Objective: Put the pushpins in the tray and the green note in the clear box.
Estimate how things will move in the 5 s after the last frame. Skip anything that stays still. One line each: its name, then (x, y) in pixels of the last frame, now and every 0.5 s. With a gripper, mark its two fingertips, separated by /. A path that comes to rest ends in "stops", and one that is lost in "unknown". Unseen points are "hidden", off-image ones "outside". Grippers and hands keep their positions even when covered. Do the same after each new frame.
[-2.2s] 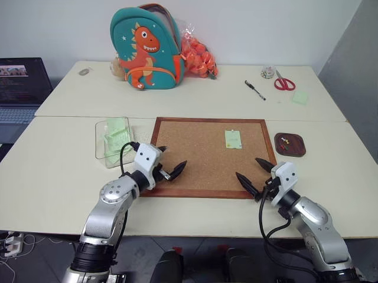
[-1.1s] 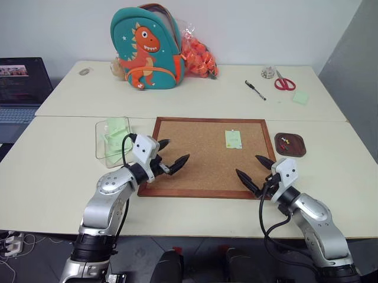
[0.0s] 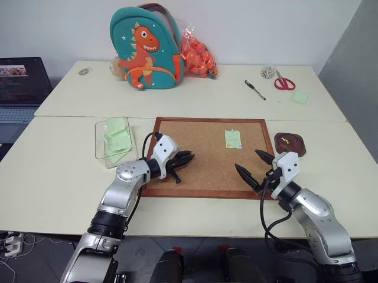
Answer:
left gripper: (192, 152)/(195, 155) (194, 157)/(195, 158) (195, 159)/(196, 161) (196, 160)/(197, 162) (196, 161)/(197, 163) (196, 162)/(197, 164) (196, 162)/(197, 164) (196, 163)/(198, 165) stops
right gripper: (235, 164)/(255, 150) (230, 146)/(250, 135) (226, 133)/(245, 125) (226, 131)/(240, 126) (228, 130)/(236, 127) (230, 129)/(232, 128) (230, 127)/(232, 126) (230, 121)/(232, 120) (251, 120)/(252, 118) (286, 131)/(288, 129) (294, 138)/(296, 136)

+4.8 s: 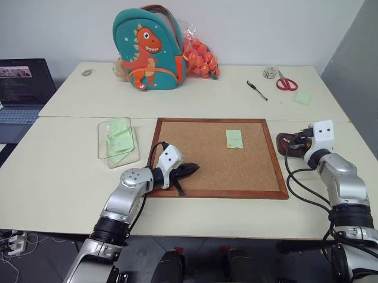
right gripper: (294, 137)/(295, 135) (296, 140)/(298, 139) (295, 131)/(312, 129) (248, 139)/(268, 130) (235, 144)/(253, 139) (237, 144)/(248, 140) (239, 143)/(245, 141) (240, 143)/(244, 141) (242, 136)/(244, 134) (270, 140)/(272, 138) (299, 144)/(301, 142)

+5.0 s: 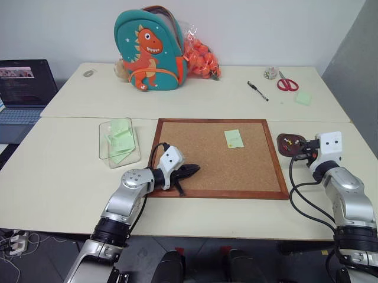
green paper note: (234, 139) (234, 139) (234, 139) (234, 139) (234, 139) (234, 139) (234, 139) (235, 134) (237, 127) (236, 127) (235, 130)
yellow pushpin: (230, 146) (230, 146) (230, 146) (230, 146) (230, 146) (230, 146) (230, 146) (232, 141) (234, 133) (233, 133) (232, 137)
left gripper: (200, 166)/(201, 168) (200, 166)/(201, 168) (200, 166)/(201, 168) (200, 166)/(201, 168) (200, 166)/(201, 168) (200, 166)/(201, 168) (200, 167)/(201, 169) (200, 168)/(201, 169) (200, 168)/(201, 170) (199, 163)/(201, 165) (204, 143)/(207, 145)
right gripper: (299, 144)/(301, 142) (297, 146)/(300, 145) (293, 146)/(305, 143) (270, 143)/(286, 140) (232, 144)/(249, 136) (223, 145)/(239, 138) (227, 145)/(233, 141) (230, 140)/(232, 138) (231, 133)/(234, 131) (231, 132)/(233, 130) (230, 137)/(231, 135)

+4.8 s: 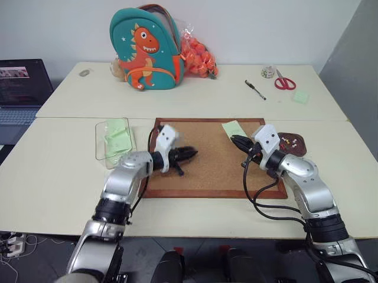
green paper note: (235, 131) (234, 129) (233, 129) (231, 129) (229, 129) (227, 129) (227, 129) (227, 129) (229, 129) stops
yellow pushpin: (232, 138) (231, 136) (229, 137) (227, 137) (226, 137) (226, 135) (226, 134) (226, 133) (269, 136) (295, 140) (294, 141)
left gripper: (195, 149)/(198, 152) (219, 134)/(220, 136) (222, 126)/(224, 128) (223, 125)/(225, 127) (223, 127)/(225, 128) (224, 126)/(225, 128) (223, 126)/(224, 127) (223, 125)/(224, 126) (225, 124)/(226, 125) stops
right gripper: (230, 138)/(232, 136) (229, 136)/(230, 134) (227, 137)/(229, 134) (225, 137)/(227, 135) (224, 137)/(226, 135) (224, 135)/(226, 133) (224, 134)/(226, 132) (223, 133)/(225, 131) (268, 136)/(269, 134) (294, 141)/(296, 139) (291, 141)/(301, 137)

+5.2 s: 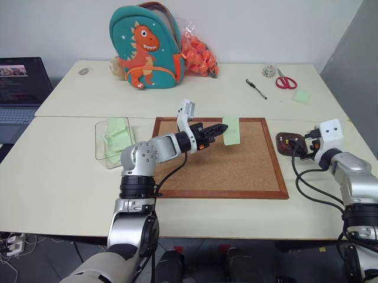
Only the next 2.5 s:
green paper note: (231, 130) (210, 118) (161, 109) (115, 131) (116, 133) (117, 136)
left gripper: (227, 125)/(229, 126) (207, 114)/(208, 115) (157, 106)/(158, 107) (110, 128)/(112, 129) (108, 131)/(110, 131) (94, 135)/(119, 132)
right gripper: (289, 140)/(304, 136) (273, 137)/(291, 129) (242, 136)/(260, 119) (218, 136)/(231, 114) (213, 148)/(221, 123) (213, 150)/(221, 123)

